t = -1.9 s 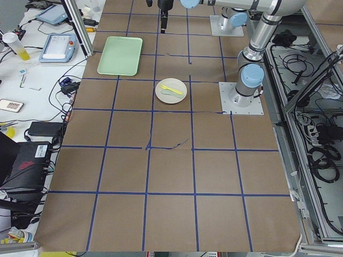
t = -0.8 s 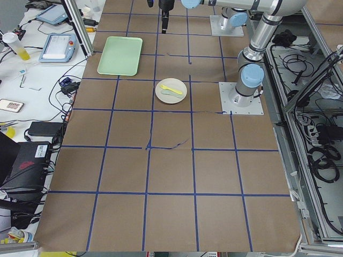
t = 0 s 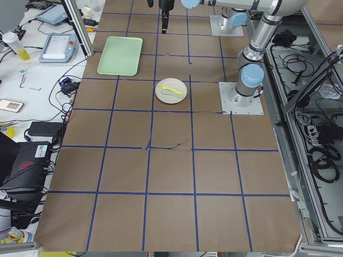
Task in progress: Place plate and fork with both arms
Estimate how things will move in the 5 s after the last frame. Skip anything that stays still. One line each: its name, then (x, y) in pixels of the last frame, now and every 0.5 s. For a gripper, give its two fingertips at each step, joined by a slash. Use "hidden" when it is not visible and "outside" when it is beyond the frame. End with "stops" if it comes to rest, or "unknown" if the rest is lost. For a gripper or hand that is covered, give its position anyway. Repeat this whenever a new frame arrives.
white round plate: (171, 90) (171, 90) (171, 90) (171, 90) (171, 90) (171, 90) (171, 90) (171, 90) (169, 89) (165, 86) (156, 79)
yellow plastic fork: (171, 89) (171, 89) (171, 89) (171, 89) (171, 89) (171, 89) (171, 89) (171, 89) (169, 88) (165, 85) (156, 78)
pale green spoon: (171, 94) (171, 94) (171, 94) (171, 94) (171, 94) (171, 94) (171, 94) (171, 94) (169, 92) (165, 89) (163, 87)
robot's left gripper: (164, 34)/(164, 23) (164, 34)/(164, 24) (164, 34)/(164, 24) (163, 38)/(163, 28) (163, 69)/(164, 58) (165, 100)/(165, 88) (170, 106)/(170, 97) (171, 105)/(171, 101) (171, 104)/(171, 103) (166, 100)/(166, 99) (158, 92)/(159, 92)

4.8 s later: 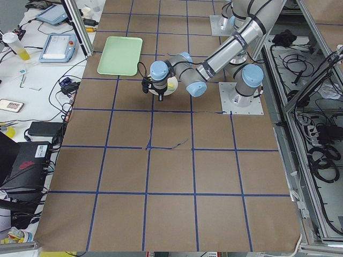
white round plate: (162, 84) (148, 72) (132, 60) (121, 53) (114, 49) (116, 50) stops
yellow plastic fork: (162, 83) (148, 71) (134, 60) hidden hidden hidden hidden (118, 50) stops
pale green spoon: (163, 87) hidden hidden hidden hidden hidden hidden (120, 54) stops
robot's left gripper: (162, 96)/(162, 95) (152, 86)/(152, 85) (133, 72)/(133, 71) (118, 62)/(118, 62) (115, 60)/(115, 59) (117, 60)/(117, 59) (119, 61)/(119, 58) (120, 59)/(120, 47) (136, 54)/(135, 43) (152, 41)/(151, 31) (164, 41)/(162, 31)

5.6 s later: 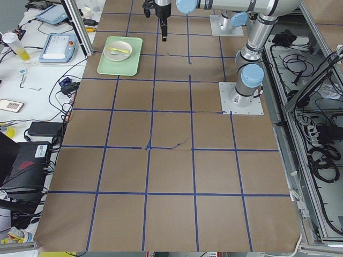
yellow plastic fork: (118, 50) (118, 50) (118, 50) (118, 50) (118, 50) (118, 50) (118, 50) (118, 50) (118, 50) (118, 48) (119, 43)
robot's right gripper: (155, 5)/outside (133, 24)/(135, 17) (124, 44)/(128, 37) (124, 52)/(128, 45) (124, 51)/(126, 45) (124, 53)/(126, 47) (124, 53)/(125, 49) (124, 54)/(125, 50) (125, 53)/(126, 51) (124, 51)/(125, 49) (123, 43)/(123, 41)

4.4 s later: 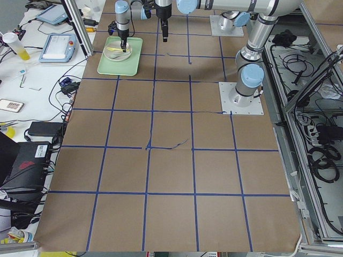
yellow plastic fork: (118, 49) (118, 45) (119, 40) (120, 37) (121, 39) stops
robot's right gripper: (125, 52)/(125, 50) (123, 46)/(124, 44) (124, 38)/(125, 36) (127, 39)/(127, 38) (128, 41)/(129, 39) (128, 42)/(128, 40) (128, 43)/(129, 39) (133, 35)/(133, 27) (149, 17)/(148, 9) (164, 4)/outside outside

